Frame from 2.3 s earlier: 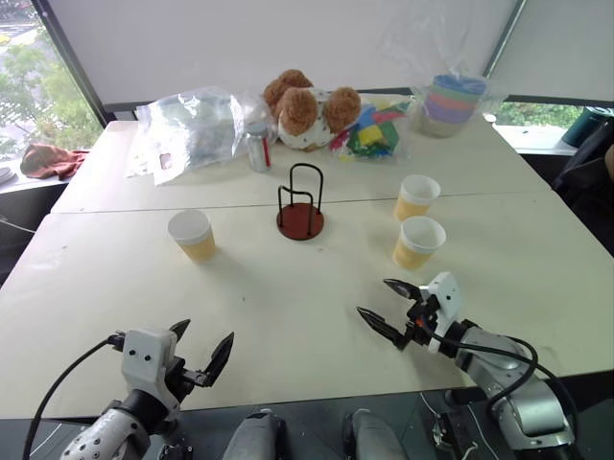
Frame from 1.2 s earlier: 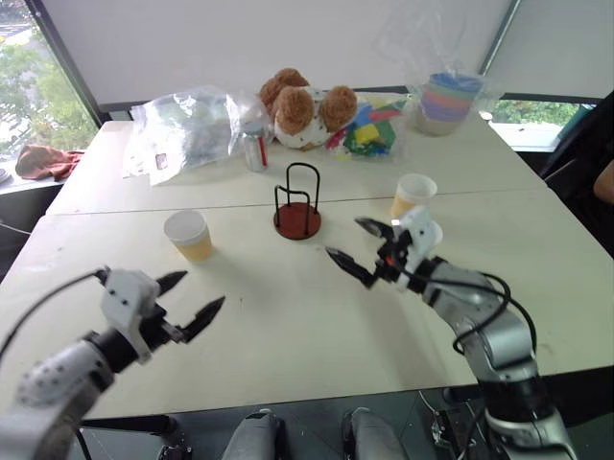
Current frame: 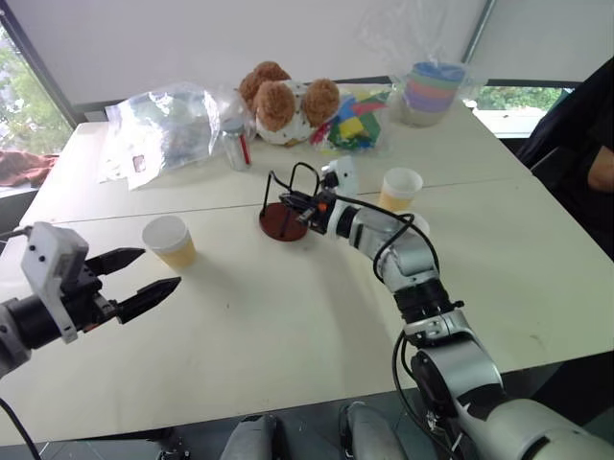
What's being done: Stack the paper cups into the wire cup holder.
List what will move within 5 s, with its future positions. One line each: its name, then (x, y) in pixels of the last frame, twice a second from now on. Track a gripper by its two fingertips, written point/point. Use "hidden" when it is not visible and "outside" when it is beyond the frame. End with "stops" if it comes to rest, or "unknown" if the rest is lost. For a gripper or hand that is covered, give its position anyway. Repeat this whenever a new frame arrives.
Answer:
wire cup holder with wooden base: (288, 206) (289, 231) (294, 258) (298, 274) (300, 275) (302, 275) (304, 274) (304, 274) (304, 274) (301, 274) (299, 274)
yellow and white paper cup: (404, 237) (404, 236) (404, 236) (405, 237) (407, 238) (408, 240) (408, 244) (343, 155) (316, 218) (310, 236) (305, 255)
yellow and white paper cup: (399, 192) (399, 191) (400, 191) (402, 191) (405, 193) (407, 193) (410, 194) (412, 193) (410, 193) (406, 192) (403, 191)
yellow and white paper cup: (170, 242) (170, 242) (171, 241) (174, 240) (177, 239) (179, 238) (181, 237) (181, 237) (179, 237) (177, 238) (174, 240)
left gripper: (146, 250)/(181, 278) (148, 242)/(182, 271) (153, 237)/(184, 268) (163, 232)/(191, 263) (197, 237)/(219, 274) (231, 248)/(248, 295) (225, 244)/(245, 287) (202, 264)/(221, 307) (201, 260)/(221, 303) (204, 246)/(224, 289) (207, 232)/(227, 275)
right gripper: (285, 193)/(279, 197) (285, 214)/(271, 227) (290, 235)/(265, 259) (303, 244)/(279, 277) (353, 235)/(346, 272) (407, 234)/(405, 262) (409, 241)/(404, 254) (361, 150)/(350, 173) (328, 214)/(322, 234) (355, 199)/(350, 224) (382, 185)/(377, 214)

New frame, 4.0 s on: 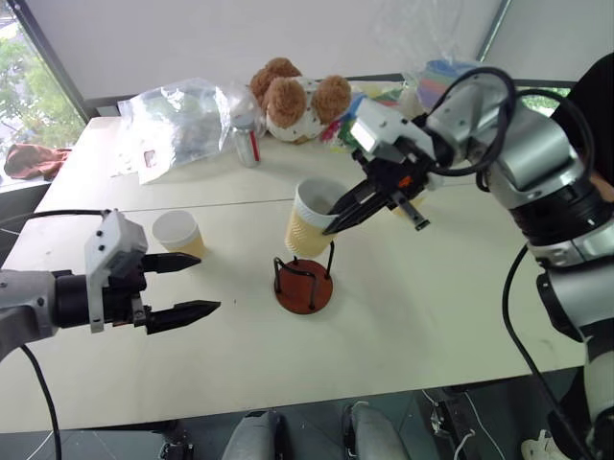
yellow and white paper cup: (316, 218) (310, 236) (305, 255) (300, 270) stops
yellow and white paper cup: (410, 193) (406, 192) (403, 191) (400, 190) (365, 173) (329, 157) (320, 214) (312, 235) (305, 254) stops
left gripper: (201, 260)/(221, 303) (204, 246)/(224, 289) (207, 232)/(227, 275) (209, 221)/(228, 264) (205, 230)/(225, 272) (201, 239)/(221, 280) (203, 239)/(223, 279) (202, 237)/(223, 278) (199, 235)/(221, 275) (174, 220)/(192, 262) (158, 206)/(166, 249)
right gripper: (328, 214)/(322, 234) (355, 199)/(350, 224) (382, 185)/(377, 214) (403, 176)/(398, 209) (376, 165)/(370, 190) (349, 154)/(342, 172) (340, 209)/(335, 226) (328, 221)/(333, 243) (316, 223)/(336, 253) (324, 206)/(338, 237) (342, 203)/(344, 234)

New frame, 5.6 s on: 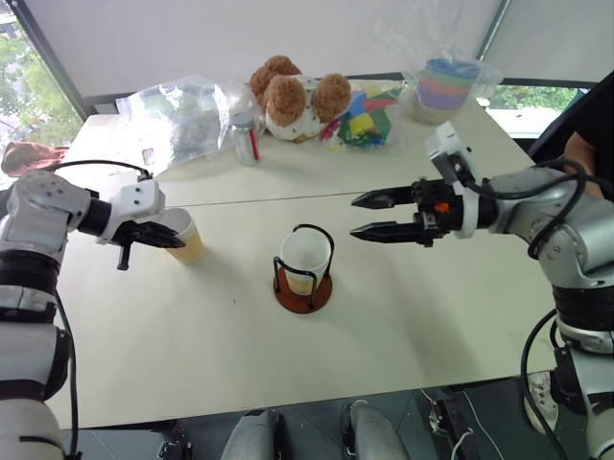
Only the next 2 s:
yellow and white paper cup: (178, 236) (255, 137) (307, 212) (310, 238) (310, 253)
left gripper: (179, 234)/(185, 245) (248, 135)/(259, 154) (300, 205)/(305, 225) (316, 194)/(307, 224) (312, 157)/(299, 195)
right gripper: (351, 203)/(349, 233) (390, 189)/(383, 217) (403, 218)/(392, 245) (396, 223)/(385, 250) (392, 220)/(380, 246)

